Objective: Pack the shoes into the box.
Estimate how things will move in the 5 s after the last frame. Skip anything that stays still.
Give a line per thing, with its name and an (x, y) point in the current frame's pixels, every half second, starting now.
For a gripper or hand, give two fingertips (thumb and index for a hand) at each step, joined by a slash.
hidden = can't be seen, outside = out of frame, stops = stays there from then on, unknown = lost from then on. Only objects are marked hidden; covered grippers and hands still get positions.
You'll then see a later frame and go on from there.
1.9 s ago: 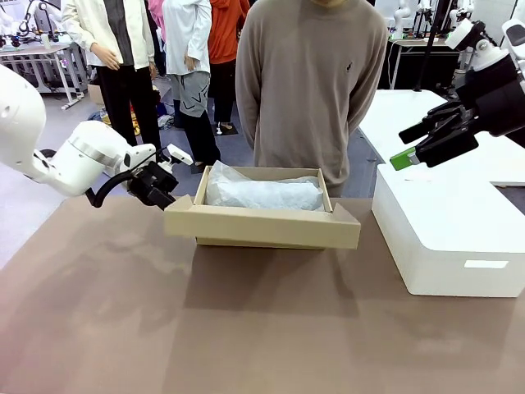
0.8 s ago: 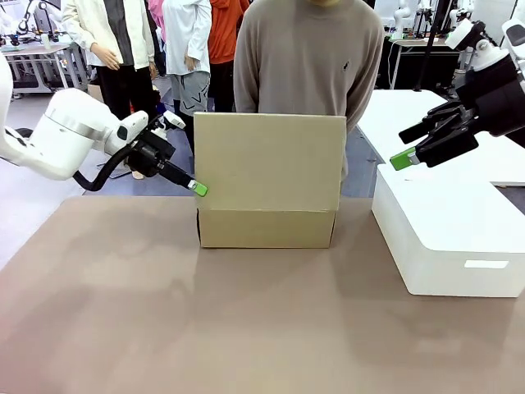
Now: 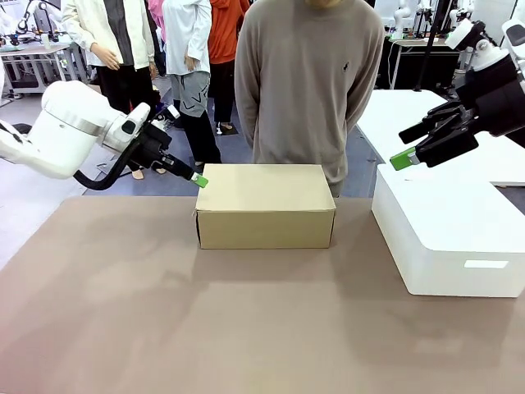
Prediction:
robot's left gripper: (206, 183)/(206, 183) (208, 184)/(208, 184) (207, 184)/(207, 184) (181, 171)/(180, 169) (158, 180)/(152, 168) (139, 186)/(131, 166) (135, 192)/(127, 173) stops
robot's right gripper: (401, 140)/(393, 164) (401, 140)/(393, 164) (401, 140)/(393, 164) (401, 140)/(393, 164) (394, 143)/(387, 163) (345, 129)/(340, 136) (325, 135)/(325, 136) (325, 135)/(324, 136) (319, 133)/(319, 133) (283, 147)/(283, 147) (279, 167)/(279, 167)

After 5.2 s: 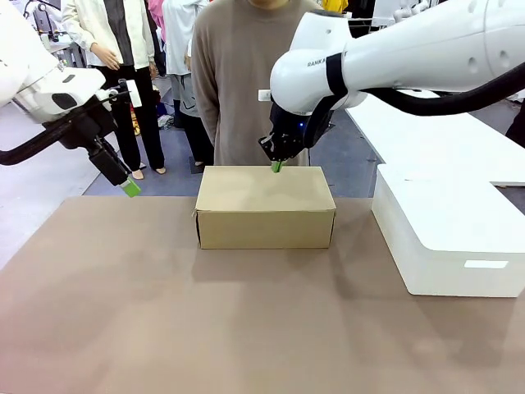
cardboard shoe box: (266, 208) (266, 208) (266, 208) (266, 208) (266, 208) (266, 208) (270, 195) (309, 130) (398, 74) (418, 129) (423, 141)
hand on the left: outside outside outside outside outside (191, 162)/(184, 187) (214, 159)/(202, 184) (244, 110)/(245, 137) (339, 76)/(362, 98) (386, 126)/(399, 142) (397, 138)/(408, 152)
hand on the right: outside outside outside outside outside (338, 167)/(340, 195) (318, 158)/(335, 183) (326, 112)/(346, 135) outside outside outside
robot's right gripper: (276, 169)/(276, 169) (280, 180)/(280, 180) (279, 179)/(279, 179) (281, 162)/(281, 162) (315, 168)/(314, 168) (369, 176)/(355, 186) (391, 181)/(363, 203) (393, 190)/(364, 214) stops

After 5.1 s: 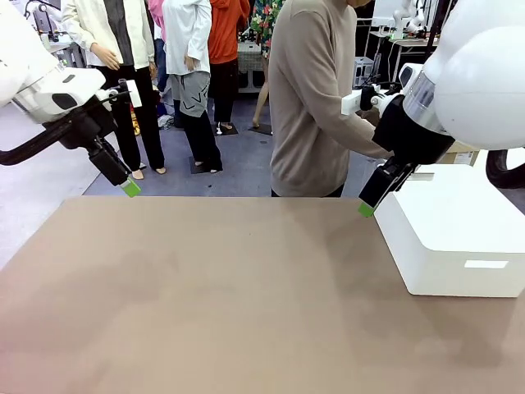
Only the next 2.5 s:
hand on the left: (397, 138)/(408, 153) (372, 127)/(371, 137) (337, 139)/(333, 145) (361, 134)/(362, 143) (396, 126)/(406, 137) (399, 111)/(411, 119)
hand on the right: outside (366, 117)/(372, 123) (358, 142)/(363, 149) (358, 139)/(361, 146) outside outside

